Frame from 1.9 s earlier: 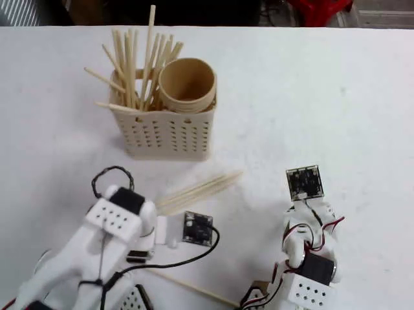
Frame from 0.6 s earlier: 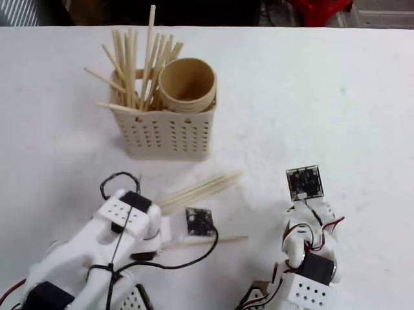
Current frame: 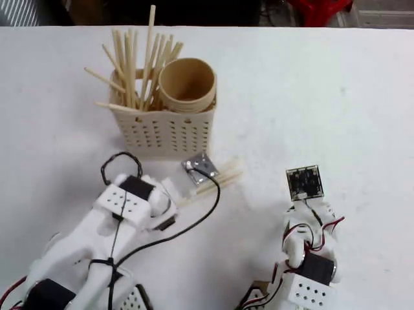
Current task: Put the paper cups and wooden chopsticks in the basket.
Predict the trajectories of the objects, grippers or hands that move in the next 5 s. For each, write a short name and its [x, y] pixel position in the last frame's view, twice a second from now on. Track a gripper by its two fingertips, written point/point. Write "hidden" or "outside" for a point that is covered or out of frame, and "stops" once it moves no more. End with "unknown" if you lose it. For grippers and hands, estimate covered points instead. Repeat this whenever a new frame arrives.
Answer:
wooden chopstick: [186, 192] [190, 194] [195, 196] [194, 199] [186, 203] [197, 192] [209, 164] [182, 125] [155, 87] [137, 68] [133, 78]
wooden chopstick: [187, 201] [187, 201] [187, 201] [187, 201] [187, 201] [196, 191] [207, 163] [180, 125] [153, 87] [139, 69] [145, 81]
left gripper: [160, 205]/[164, 211] [182, 194]/[186, 200] [199, 189]/[203, 196] [204, 191]/[208, 200] [207, 190]/[212, 200] [211, 182]/[215, 188] [205, 159]/[210, 166] [177, 120]/[187, 124] [149, 82]/[163, 83] [143, 84]/[158, 88] [169, 148]/[181, 160]

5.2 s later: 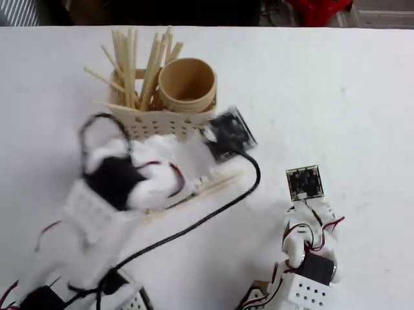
wooden chopstick: [186, 195] [186, 195] [186, 195] [187, 192] [186, 168] [163, 100] [135, 43] [134, 50] [131, 59] [132, 70] [132, 70]
wooden chopstick: [172, 196] [172, 196] [172, 196] [173, 195] [172, 174] [153, 108] [131, 51] [131, 57] [127, 64] [123, 74] [122, 77]
left gripper: [179, 174]/[190, 189] [181, 180]/[191, 194] [183, 186]/[191, 199] [186, 189]/[190, 195] [181, 166]/[186, 172] [154, 94]/[164, 99] [126, 23]/[141, 24] [128, 23]/[140, 22] [123, 45]/[133, 43] [97, 17]/[117, 17] [109, 67]/[127, 72]

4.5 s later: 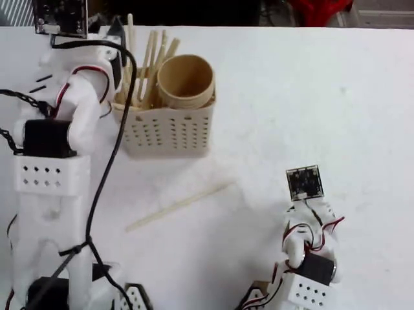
wooden chopstick: [123, 74] [122, 77] [121, 79] [123, 90] [123, 93] stops
wooden chopstick: [180, 206] [180, 206] [180, 206] [180, 206] [180, 206] [180, 205] [180, 204] [190, 172] [166, 106] [124, 44] [140, 46]
left gripper: [97, 17]/[117, 17] [109, 67]/[127, 72] [120, 93]/[134, 102] [112, 68]/[127, 74] [161, 148]/[173, 160] [182, 178]/[190, 189] [193, 191]/[197, 198] [195, 165]/[199, 172] [163, 90]/[170, 95] [119, 18]/[132, 19] [119, 37]/[136, 38]

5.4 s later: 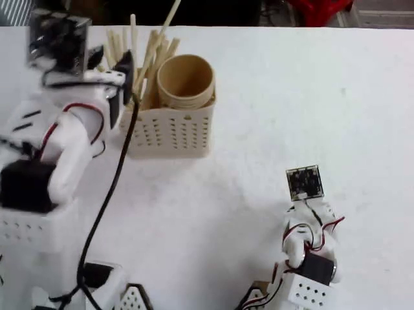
wooden chopstick: [156, 46] [157, 49] [158, 51] [155, 53] [150, 56] [144, 59] [139, 62] [134, 64] stops
left gripper: [102, 46]/[129, 50] [127, 40]/[149, 44] [153, 33]/[169, 37] [157, 30]/[172, 33] [147, 29]/[162, 31] [138, 28]/[153, 29] [111, 27]/[130, 28] [73, 26]/[97, 28] [10, 43]/[38, 44] [76, 164]/[91, 164] [98, 198]/[106, 200]

